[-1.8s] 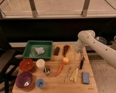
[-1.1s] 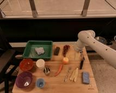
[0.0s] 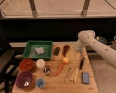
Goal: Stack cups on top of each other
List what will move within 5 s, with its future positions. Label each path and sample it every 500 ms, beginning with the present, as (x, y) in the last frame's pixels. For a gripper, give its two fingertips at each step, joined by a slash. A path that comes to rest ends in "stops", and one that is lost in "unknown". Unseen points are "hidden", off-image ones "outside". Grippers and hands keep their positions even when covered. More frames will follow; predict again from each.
robot's right gripper: (75, 60)/(71, 50) (75, 60)/(71, 50) (72, 61)/(65, 51) (67, 67)/(56, 58) (64, 72)/(53, 63) (63, 73)/(51, 66) (55, 77)/(43, 72) (57, 77)/(44, 73) (58, 76)/(45, 71) (55, 75)/(47, 72) (52, 74)/(50, 73)

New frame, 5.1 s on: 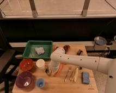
small metal cup: (48, 71) (48, 69) (45, 71) (41, 74) (38, 78) (39, 81) (41, 83) stops
robot's right gripper: (52, 74)/(51, 73) (52, 71)/(51, 71) (49, 73)/(48, 73) (45, 76)/(44, 76) (45, 81)/(39, 80) (49, 84)/(36, 81) (50, 85)/(36, 81) (50, 85)/(36, 81) (52, 86)/(38, 82) (54, 87)/(40, 83) (53, 88)/(41, 85)

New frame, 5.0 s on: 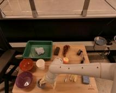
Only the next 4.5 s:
small metal cup: (41, 83) (42, 83) (44, 76) (47, 67) (48, 57) (43, 56) (40, 57) (39, 59) (41, 61) (42, 64)
blue plastic cup: (41, 84) (42, 84) (44, 77) (47, 68) (47, 58) (43, 57) (40, 58) (39, 60) (41, 62) (42, 64)
robot's right gripper: (53, 88)/(41, 85) (47, 86)/(44, 85) (46, 81)/(46, 81) (50, 70)/(49, 69) (51, 60)/(51, 59) (46, 59)/(45, 58) (43, 60)/(43, 60) (45, 63)/(39, 61) (48, 64)/(38, 61) (49, 65)/(38, 61)

